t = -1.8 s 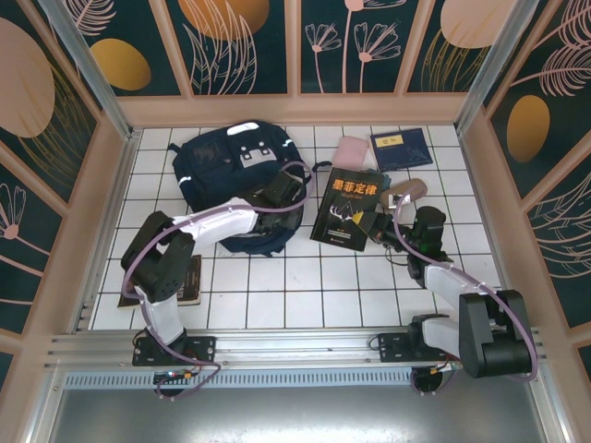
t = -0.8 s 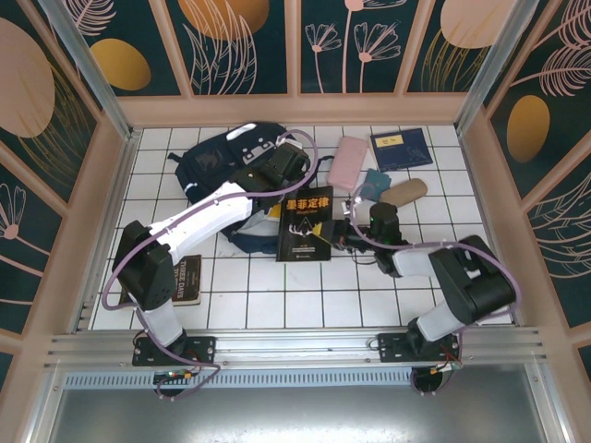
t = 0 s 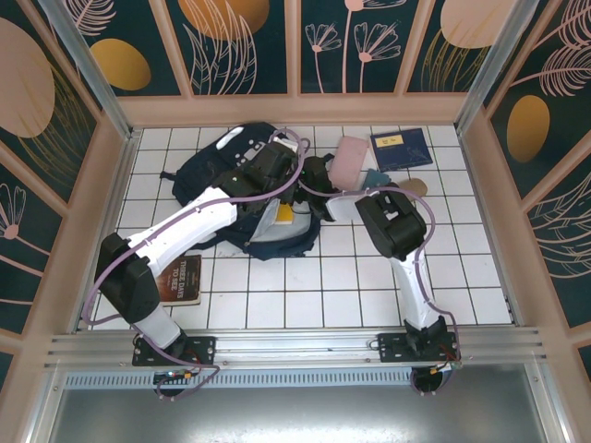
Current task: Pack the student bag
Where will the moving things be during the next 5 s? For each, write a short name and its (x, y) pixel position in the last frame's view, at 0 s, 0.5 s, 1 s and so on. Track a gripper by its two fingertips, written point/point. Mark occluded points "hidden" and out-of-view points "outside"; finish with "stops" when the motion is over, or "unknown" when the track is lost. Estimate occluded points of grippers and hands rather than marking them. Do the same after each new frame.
blue book with yellow label: (402, 150) (402, 150) (402, 150) (402, 150) (402, 150) (401, 150) (398, 150) (396, 150) (378, 151) (360, 152) (360, 152)
pink pencil case: (347, 163) (347, 163) (347, 163) (347, 163) (347, 163) (347, 163) (347, 163) (347, 163) (333, 166) (319, 169) (319, 169)
robot's left gripper: (284, 175)/(285, 175) (283, 176)/(284, 176) (285, 178)/(285, 178) (283, 179)/(283, 179) (287, 192)/(295, 194) (314, 166)/(330, 168) (340, 160)/(354, 160) (342, 165)/(355, 165) (339, 172)/(353, 171) (336, 178)/(349, 177) (337, 176)/(350, 176)
robot's right gripper: (257, 183)/(262, 188) (279, 191)/(289, 199) (287, 204)/(292, 208) (275, 207)/(282, 212) (351, 179)/(360, 186) (404, 153)/(417, 167) (427, 129)/(443, 146) (420, 127)/(435, 142) (370, 137)/(388, 149) (384, 142)/(406, 155) (399, 135)/(426, 150)

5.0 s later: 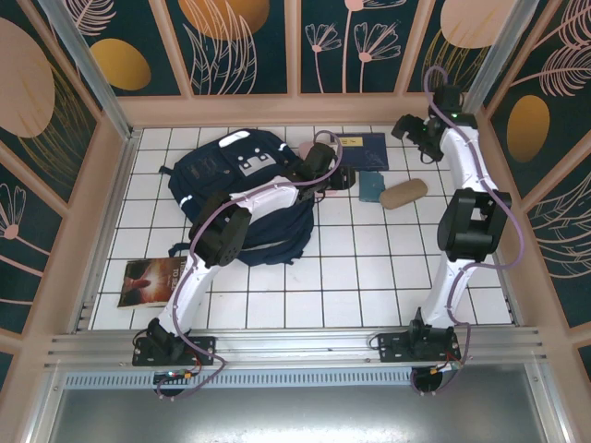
blue book with yellow label: (360, 152) (360, 152) (360, 152) (360, 152) (358, 157) (356, 174) (360, 184) (364, 194) (365, 204) (364, 215) (363, 220)
teal wallet: (372, 186) (372, 186) (372, 186) (372, 186) (372, 186) (372, 204) (370, 218) (367, 232) (364, 245) (360, 257) (358, 261)
robot's left gripper: (337, 176)/(350, 175) (334, 143)/(349, 142) (321, 162)/(336, 161) (321, 156)/(337, 155) (321, 158)/(337, 157) (321, 165)/(336, 164) (321, 170)/(336, 169) (321, 194)/(334, 191) (328, 205)/(341, 203) (332, 209)/(344, 206) (323, 223)/(335, 220)
robot's right gripper: (399, 135)/(425, 150) (385, 149)/(413, 162) (373, 125)/(398, 137) (363, 118)/(386, 127) (356, 134)/(377, 141) (348, 152)/(372, 159) (358, 185)/(384, 194) (362, 159)/(390, 167) (359, 173)/(385, 180) (360, 193)/(386, 202) (363, 196)/(389, 205)

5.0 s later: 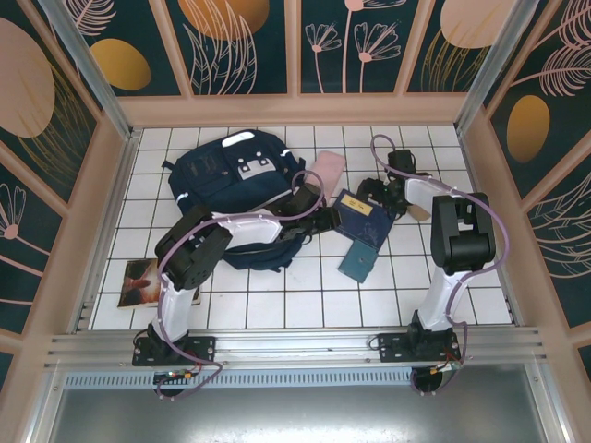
blue book with yellow label: (363, 220) (373, 216) (377, 213) (372, 213) (367, 212) (367, 208) (371, 203) (366, 199) (366, 195) (367, 190) (368, 184)
robot's left gripper: (323, 223)/(335, 220) (338, 215)/(349, 211) (344, 204)/(355, 201) (334, 213)/(346, 210) (340, 217)/(351, 213) (341, 210)/(353, 206) (340, 205)/(352, 202) (340, 210)/(352, 206) (356, 209)/(361, 207) (355, 209)/(358, 208) (360, 195)/(361, 194)
robot's right gripper: (363, 196)/(389, 205) (365, 197)/(391, 207) (371, 197)/(397, 209) (385, 204)/(411, 218) (381, 215)/(395, 223) (376, 215)/(393, 223) (381, 213)/(397, 222) (380, 214)/(384, 217) (377, 214)/(381, 216) (376, 206)/(389, 218) (373, 183)/(378, 192)

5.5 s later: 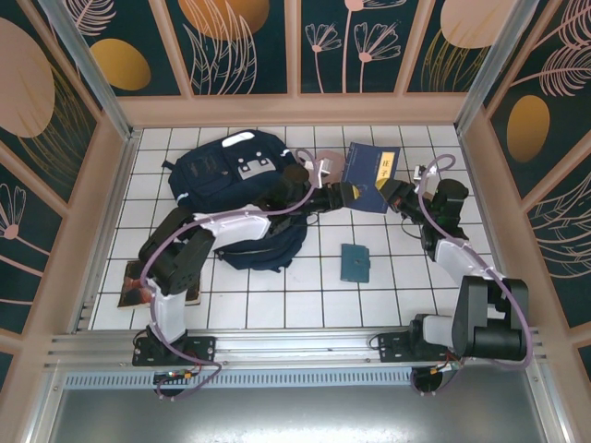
blue book with yellow label: (369, 177) (371, 185) (372, 190) (366, 194) (337, 205) (301, 211) (284, 197) hidden hidden hidden hidden
robot's left gripper: (349, 195)/(356, 192) (291, 199)/(302, 200) (286, 215)/(299, 220) (290, 226)/(292, 226) (288, 192)/(289, 192) (285, 180)/(285, 180) (288, 182)/(289, 183) (285, 177)/(286, 177) (284, 179)/(294, 183) (218, 179)/(253, 171) (162, 250)/(184, 225)
robot's right gripper: (377, 183)/(378, 184) (381, 192)/(382, 193) (380, 196)/(381, 198) (379, 197)/(380, 198) (347, 208)/(348, 209) (307, 215)/(308, 216) (274, 197)/(275, 198) (251, 177)/(258, 186) (293, 196)/(307, 208) (326, 189)/(345, 199) (304, 191)/(326, 194)

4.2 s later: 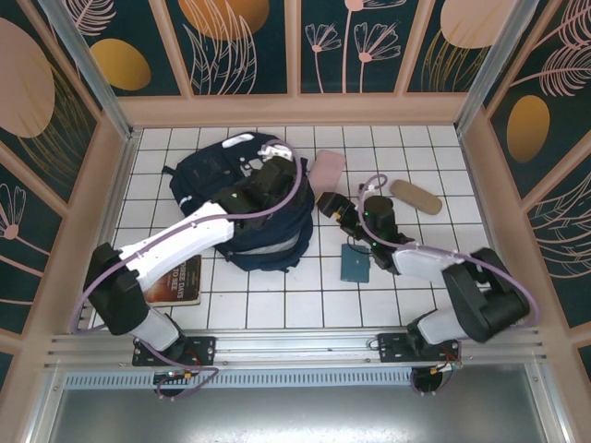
brown Three Days to See book: (161, 281) (161, 281) (161, 281) (161, 285) (162, 290) (162, 291) (163, 289) (170, 264) (167, 217) (206, 176) (257, 175)
robot's left gripper: (268, 175)/(297, 180) (186, 207)/(216, 190) (150, 261)/(165, 232) (155, 304)/(160, 275) (156, 313)/(160, 283) (168, 320)/(171, 291) (168, 314)/(175, 288) (170, 280)/(170, 279) (150, 229)/(151, 229) (195, 185)/(195, 184) (237, 185)/(238, 185)
robot's right gripper: (319, 198)/(335, 211) (318, 188)/(339, 194) (300, 194)/(322, 196) (299, 195)/(319, 197) (300, 193)/(321, 195) (300, 193)/(320, 196) (302, 193)/(321, 195) (301, 193)/(321, 196) (296, 195)/(315, 197) (281, 181)/(296, 182) (278, 178)/(284, 180)

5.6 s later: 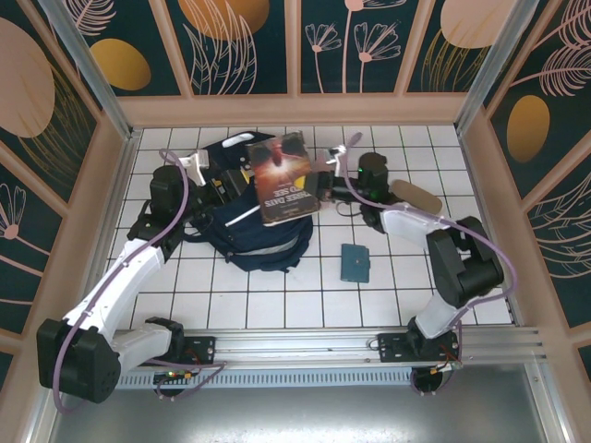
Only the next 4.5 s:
brown Three Days to See book: (284, 179) (339, 185) (374, 189) (375, 192) (365, 195) (317, 218) hidden hidden hidden hidden
robot's left gripper: (231, 183)/(246, 176) (270, 196)/(282, 197) (293, 225)/(308, 234) (283, 213)/(297, 221) (283, 204)/(284, 204) (279, 171)/(280, 171) (277, 171)/(278, 172) (279, 179)/(280, 179) (282, 180)/(283, 180) (266, 174)/(291, 182)
robot's right gripper: (295, 182)/(296, 183) (368, 188)/(368, 189) (382, 198)/(383, 199) (382, 200)/(382, 201) (378, 203)/(378, 204) (324, 225)/(324, 226) (291, 193)/(291, 194) (270, 185)/(271, 186) (258, 195)/(266, 202) (301, 192)/(313, 199)

